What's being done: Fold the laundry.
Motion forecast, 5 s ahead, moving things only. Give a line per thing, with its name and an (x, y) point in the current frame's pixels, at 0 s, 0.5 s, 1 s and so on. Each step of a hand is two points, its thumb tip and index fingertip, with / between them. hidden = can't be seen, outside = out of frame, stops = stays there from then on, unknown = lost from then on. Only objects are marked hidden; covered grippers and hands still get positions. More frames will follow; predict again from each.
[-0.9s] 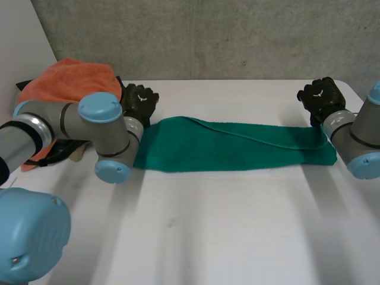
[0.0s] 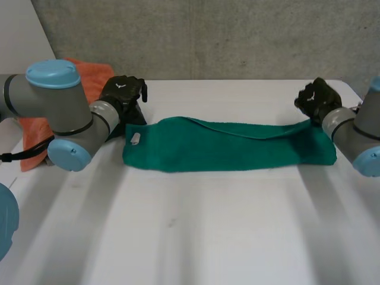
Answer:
green towel: (227, 145) (228, 131) (217, 105) (209, 103) (213, 159) (213, 159) (207, 154) (194, 141) (180, 128) (170, 122) (165, 128)
left robot hand: (142, 123)/(145, 100) (148, 117)/(152, 99) (140, 77)/(146, 65) (133, 92)/(141, 71) (132, 172)/(150, 125) (144, 169)/(163, 141) (146, 157)/(163, 140) (129, 131)/(143, 111) (113, 105)/(123, 83) (95, 94)/(104, 71) (75, 105)/(85, 81)
right robot hand: (315, 121)/(301, 109) (315, 77)/(310, 66) (323, 43)/(322, 34) (321, 69)/(317, 58) (317, 174)/(311, 161) (318, 175)/(312, 162) (323, 165)/(317, 149) (334, 136)/(328, 112) (345, 108)/(339, 75) (339, 93)/(333, 59) (308, 98)/(302, 74)

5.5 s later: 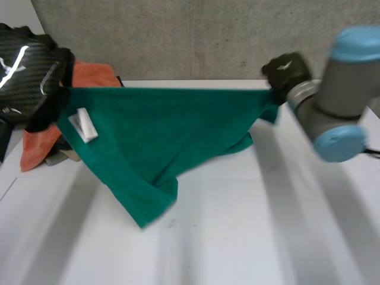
green towel: (159, 134) (187, 125) (214, 115) (231, 124) (232, 145) (229, 148) (226, 165) (231, 178) (233, 167) stops
left robot hand: (55, 116)/(66, 92) (75, 111)/(85, 92) (96, 107)/(104, 93) (105, 128)/(112, 117) (98, 162)/(106, 149) (89, 169)/(98, 155) (84, 186)/(98, 168) (102, 164)/(116, 139) (124, 141)/(134, 117) (129, 163)/(139, 143) (126, 165)/(135, 145)
right robot hand: (277, 102)/(270, 88) (292, 110)/(283, 96) (306, 119)/(296, 104) (312, 146)/(300, 122) (320, 189)/(307, 152) (347, 201)/(334, 175) (362, 193)/(350, 178) (353, 162)/(342, 147) (329, 131)/(320, 115) (327, 139)/(318, 123) (327, 141)/(318, 125)

